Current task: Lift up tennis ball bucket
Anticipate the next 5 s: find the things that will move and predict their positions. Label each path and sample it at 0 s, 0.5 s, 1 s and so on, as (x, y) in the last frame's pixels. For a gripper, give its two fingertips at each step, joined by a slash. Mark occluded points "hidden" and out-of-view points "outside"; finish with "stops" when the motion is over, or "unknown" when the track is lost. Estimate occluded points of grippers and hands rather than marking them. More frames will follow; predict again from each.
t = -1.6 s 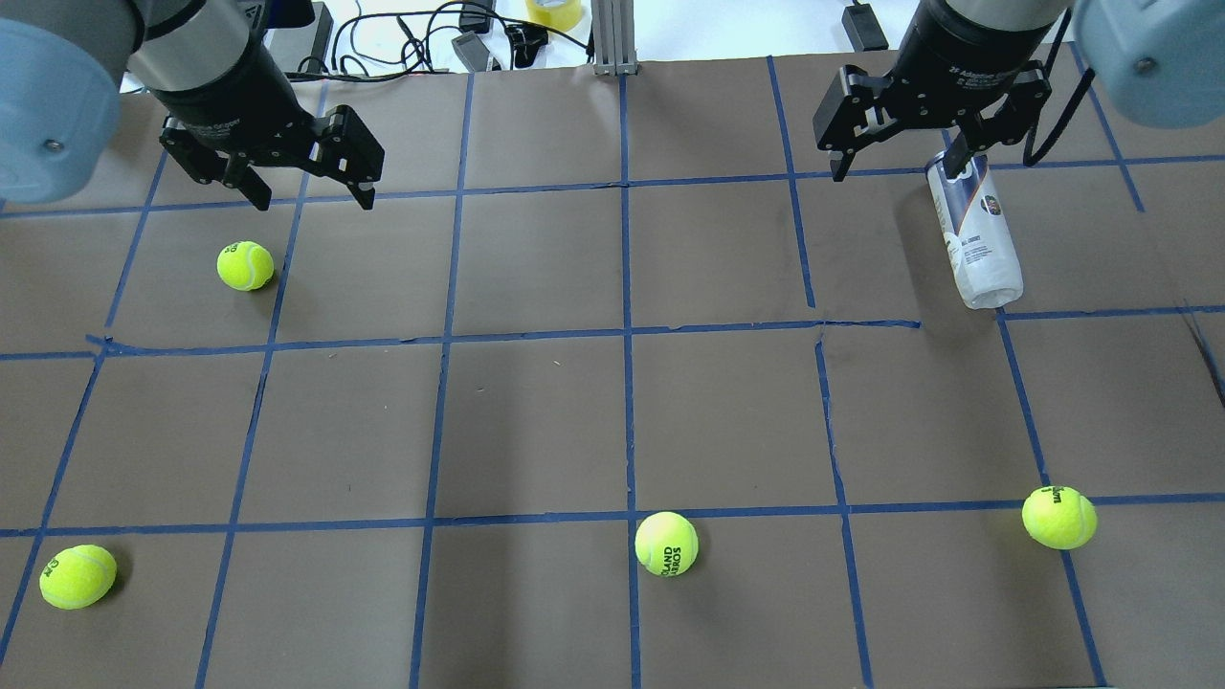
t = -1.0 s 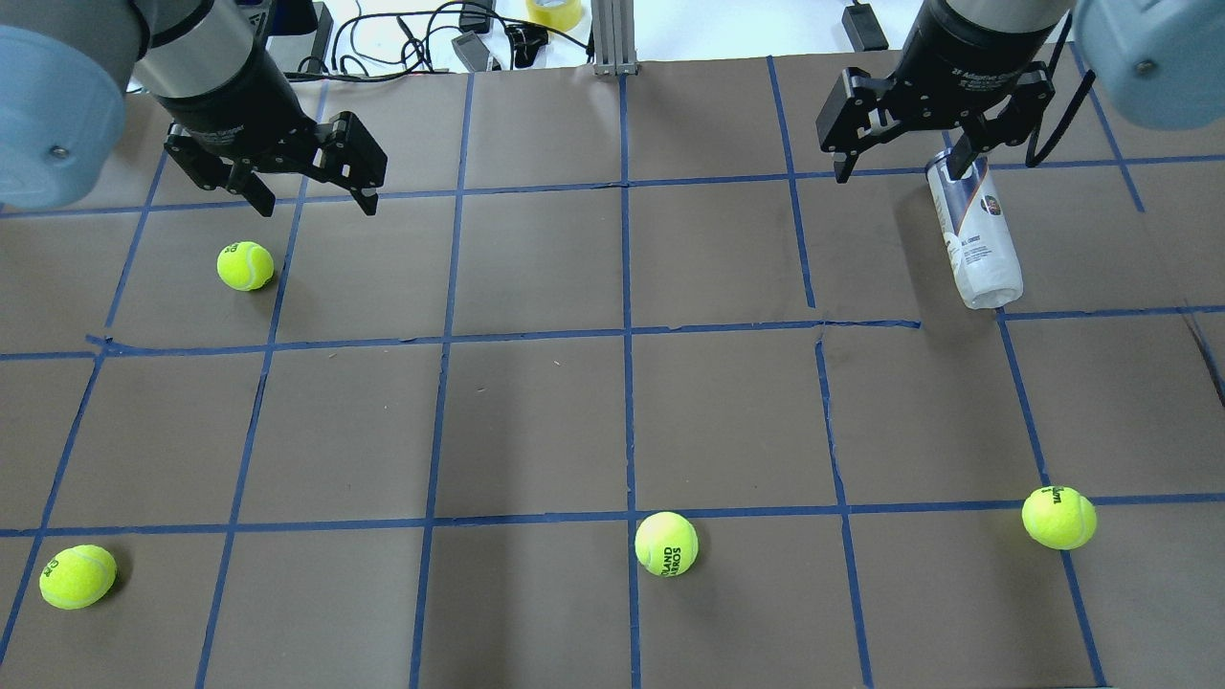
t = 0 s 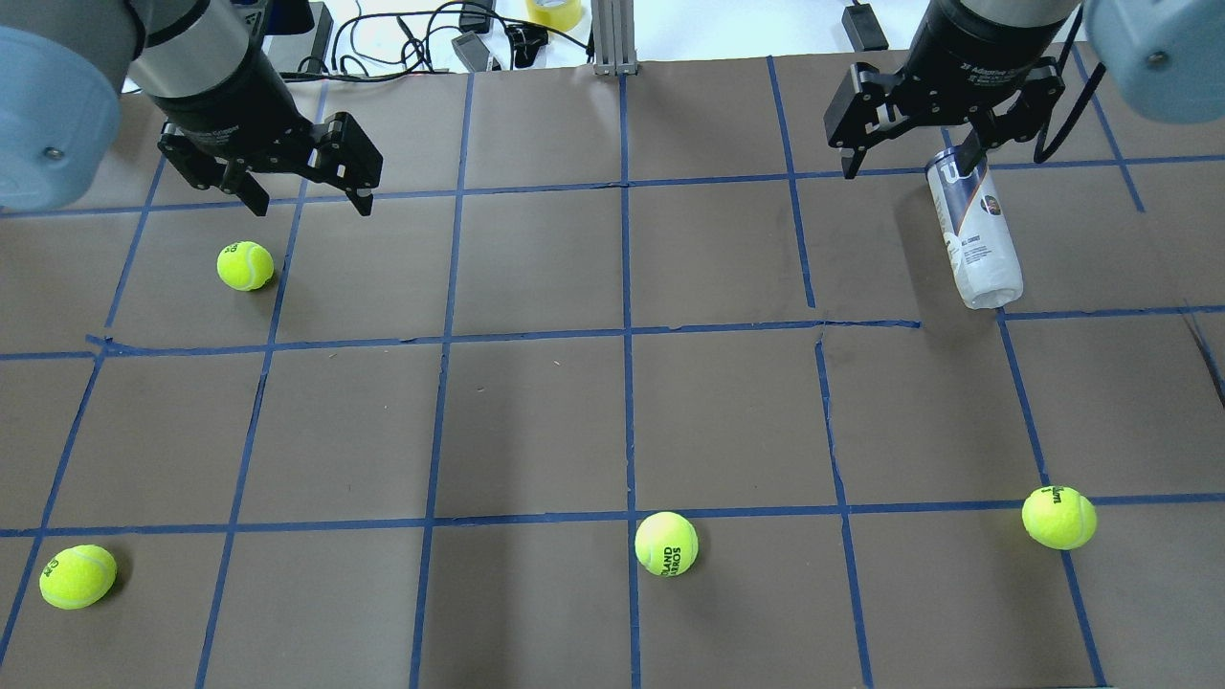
white and navy tennis ball can: (974, 226) (974, 226) (974, 226) (974, 226) (974, 226) (974, 226) (974, 226) (964, 223) (885, 205) (722, 209) (613, 237)
robot's left gripper: (270, 209)/(365, 208) (265, 215)/(361, 214) (262, 222)/(358, 220) (259, 229)/(356, 228) (258, 229)/(355, 227) (255, 230)/(352, 228) (253, 228)/(350, 226) (253, 228)/(350, 226) (252, 228)/(349, 225) (255, 229)/(351, 226) (224, 223)/(319, 215)
robot's right gripper: (852, 169)/(956, 167) (853, 163)/(957, 161) (900, 145)/(998, 149) (949, 174)/(1028, 178) (955, 206)/(1027, 208) (941, 219)/(1008, 219) (938, 229)/(996, 228) (946, 225)/(986, 223) (857, 212)/(895, 202) (698, 223)/(728, 201) (590, 265)/(608, 230)

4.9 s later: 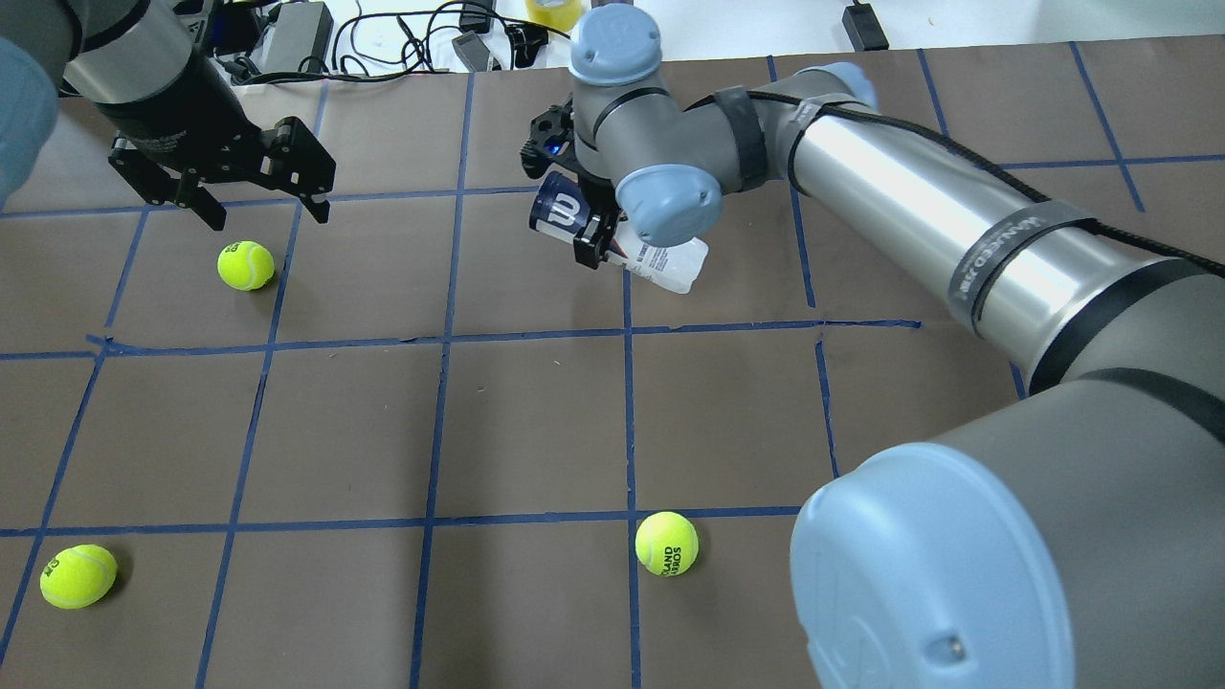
white and navy tennis ball can: (618, 234) (577, 258) (536, 282) (528, 289) stops
robot's left gripper: (229, 224)/(324, 217) (210, 223)/(306, 215) (217, 222)/(310, 215) (220, 222)/(312, 217) (220, 222)/(312, 216) (230, 213)/(319, 208) (319, 219)/(392, 207) (387, 242)/(444, 222) (410, 261)/(459, 237) (432, 284)/(477, 258) (440, 295)/(483, 268)
robot's right gripper: (605, 257)/(625, 223) (531, 307)/(540, 264) (524, 318)/(532, 261) (523, 316)/(532, 259) (561, 241)/(576, 178) (675, 147)/(710, 84) (777, 138)/(853, 98) (816, 194)/(915, 190) (830, 188)/(936, 188) stops

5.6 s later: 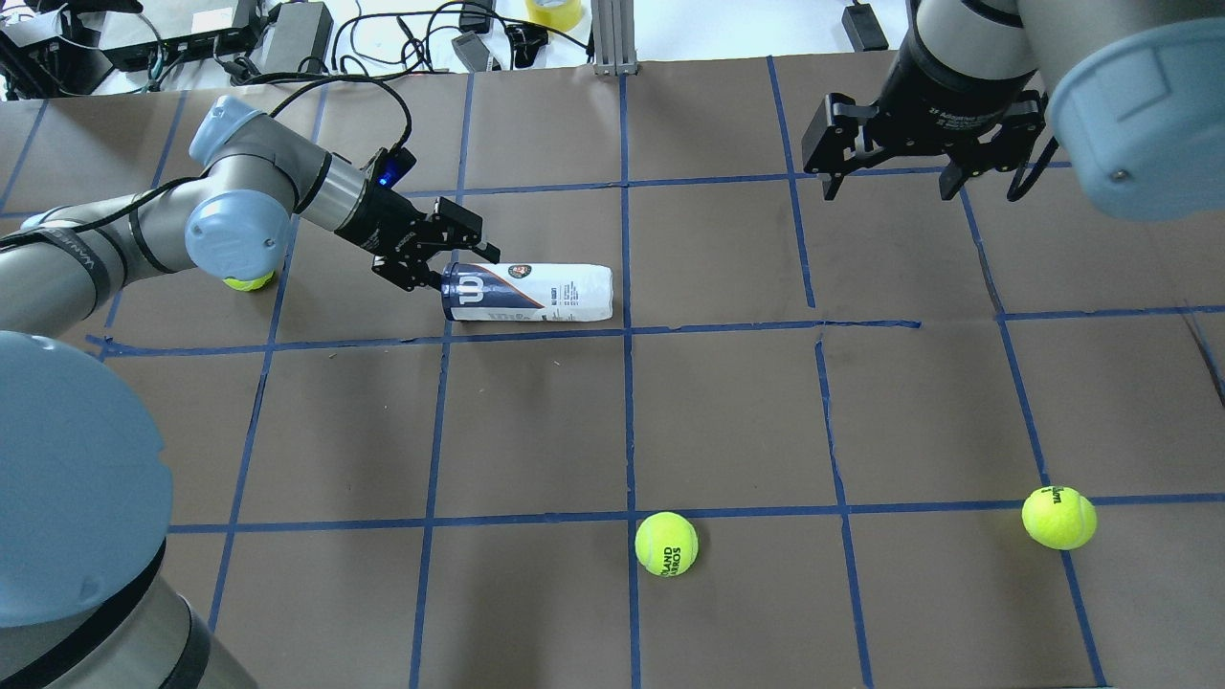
white and navy tennis ball can: (526, 291) (537, 285) (503, 248) (471, 207) (463, 181) (482, 187) (497, 195) stops
robot's left gripper: (457, 289)/(497, 259) (478, 282)/(489, 273) (460, 207)/(466, 201) (444, 134)/(444, 134) (472, 126)/(472, 126) (500, 137)/(500, 137) (513, 154)/(513, 154) (503, 158)/(542, 154) (467, 132)/(547, 122) (373, 112)/(464, 104) (321, 163)/(413, 153)

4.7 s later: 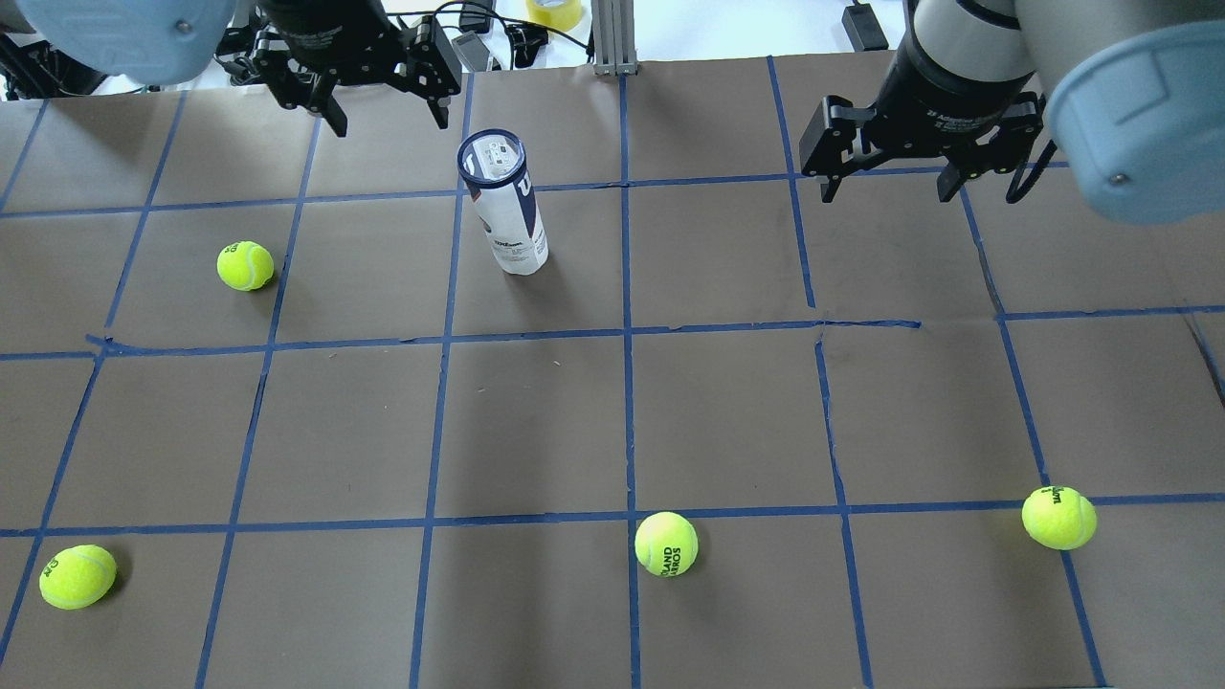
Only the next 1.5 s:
robot's left gripper: (350, 128)/(442, 120) (307, 174)/(399, 165) (257, 195)/(354, 188) (251, 209)/(349, 202)

